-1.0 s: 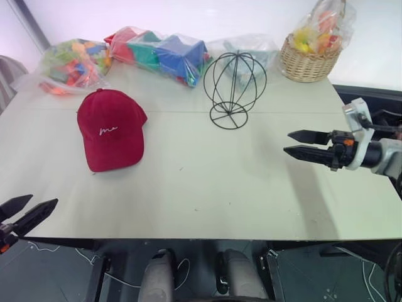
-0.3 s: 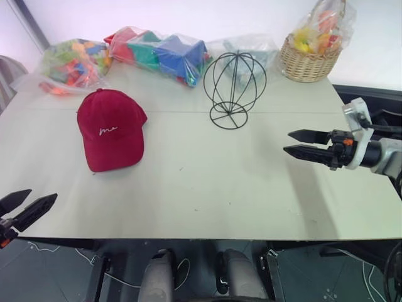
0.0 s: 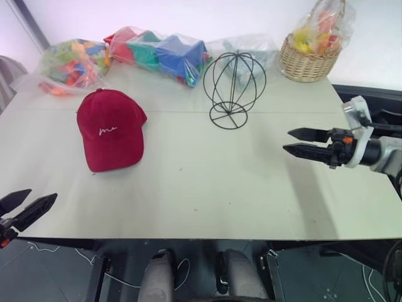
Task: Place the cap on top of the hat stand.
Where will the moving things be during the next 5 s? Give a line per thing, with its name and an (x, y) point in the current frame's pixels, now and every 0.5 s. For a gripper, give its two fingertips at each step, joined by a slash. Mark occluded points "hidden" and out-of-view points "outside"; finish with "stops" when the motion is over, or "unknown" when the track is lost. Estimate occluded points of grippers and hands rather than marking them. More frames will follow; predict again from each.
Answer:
red baseball cap: (111, 130) (111, 130) (113, 129) (118, 128) (123, 126) (126, 125) (128, 123) (131, 105) (134, 25) (197, 15) (236, 48)
left gripper: (32, 189)/(57, 193) (17, 165)/(45, 181) (47, 153)/(68, 179) (71, 149)/(89, 173) (96, 145)/(110, 167) (108, 146)/(118, 162) (117, 145)/(120, 156) (122, 127)/(122, 136) (122, 46)/(123, 55) (183, 36)/(184, 45) (226, 72)/(225, 80)
right gripper: (282, 147)/(287, 133) (274, 134)/(277, 117) (265, 137)/(266, 119) (266, 138)/(268, 121) (267, 140)/(270, 124) (268, 142)/(271, 125) (267, 142)/(271, 125) (272, 139)/(276, 124) (299, 126)/(308, 111) (328, 116)/(341, 102) (332, 117)/(345, 103)

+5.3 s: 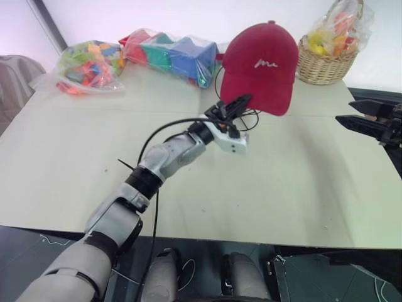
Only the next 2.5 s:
red baseball cap: (259, 68) (254, 79) (249, 88) (247, 94) stops
left gripper: (251, 94)/(249, 101) (250, 106)/(248, 113) (244, 115)/(242, 121) (233, 118)/(234, 131) (219, 110)/(224, 130) (199, 107)/(210, 132)
right gripper: (335, 118)/(348, 104) (333, 118)/(346, 104) (329, 117)/(342, 103) (324, 117)/(338, 103) (320, 117)/(333, 104) (318, 120)/(331, 107)

